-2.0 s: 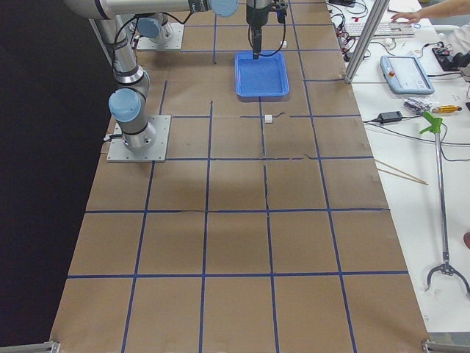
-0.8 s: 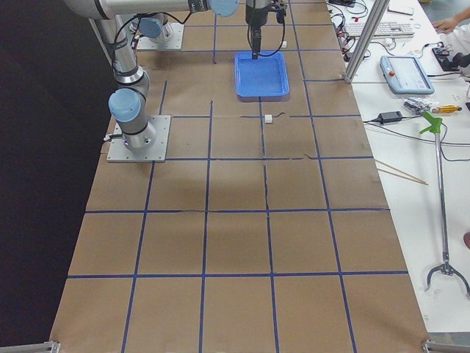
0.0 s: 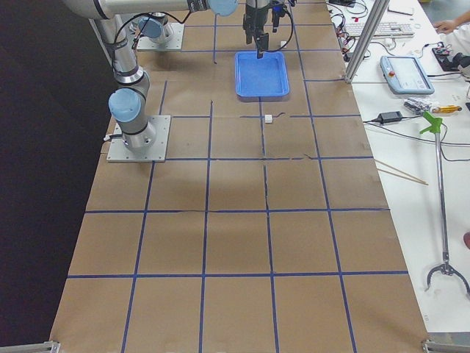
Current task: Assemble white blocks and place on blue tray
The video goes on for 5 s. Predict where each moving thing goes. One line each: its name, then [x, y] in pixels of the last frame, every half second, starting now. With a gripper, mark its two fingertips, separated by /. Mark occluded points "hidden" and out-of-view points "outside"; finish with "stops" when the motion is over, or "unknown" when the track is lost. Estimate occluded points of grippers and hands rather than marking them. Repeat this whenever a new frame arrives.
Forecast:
small white block: [283, 44] [283, 44] hidden hidden hidden [270, 57] [262, 63] [258, 69] stops
robot's left gripper: [273, 25]/[274, 34] [282, 38]/[283, 47] [285, 43]/[285, 52] [286, 45]/[286, 49] [288, 36]/[288, 40] [280, 51]/[276, 54] [265, 67]/[259, 68] [261, 73]/[255, 73] [262, 75]/[252, 75] [264, 60]/[248, 61] [255, 20]/[237, 21]
robot's right gripper: [249, 45]/[260, 58] [247, 51]/[268, 59] [249, 62]/[273, 63] [253, 73]/[274, 73] [256, 96]/[276, 95] [258, 110]/[277, 109] [257, 114]/[276, 114] [258, 117]/[276, 117] [259, 118]/[275, 118] [264, 119]/[272, 119] [266, 120]/[273, 119]

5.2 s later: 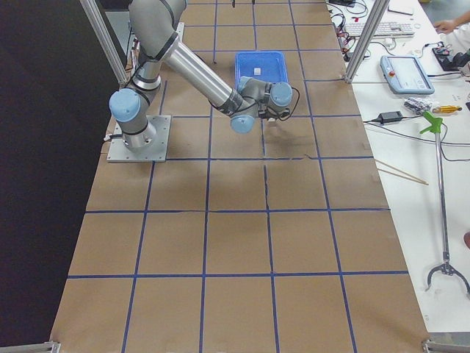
small white block: [272, 118] [272, 103] [271, 89] [268, 78] [265, 71] [261, 73] [259, 74] stops
robot's left gripper: [252, 7]/[235, 10] outside outside outside stops
robot's right gripper: [268, 119]/[275, 118] [271, 108]/[279, 107] [267, 86]/[274, 86] [263, 71]/[270, 71] [262, 72]/[268, 72] [257, 75]/[263, 76] stops

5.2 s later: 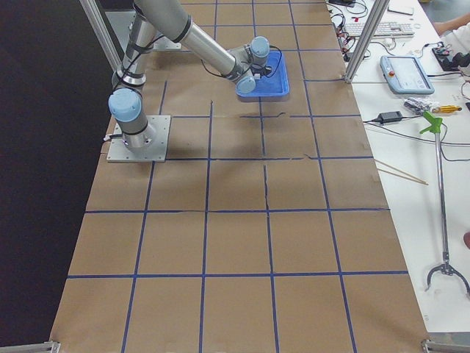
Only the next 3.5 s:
robot's right gripper: [254, 77]/[260, 77] [253, 77]/[260, 77] [253, 76]/[261, 77] [251, 73]/[267, 74] [251, 68]/[268, 73] [251, 67]/[265, 78] [253, 56]/[261, 69] [256, 48]/[260, 62]

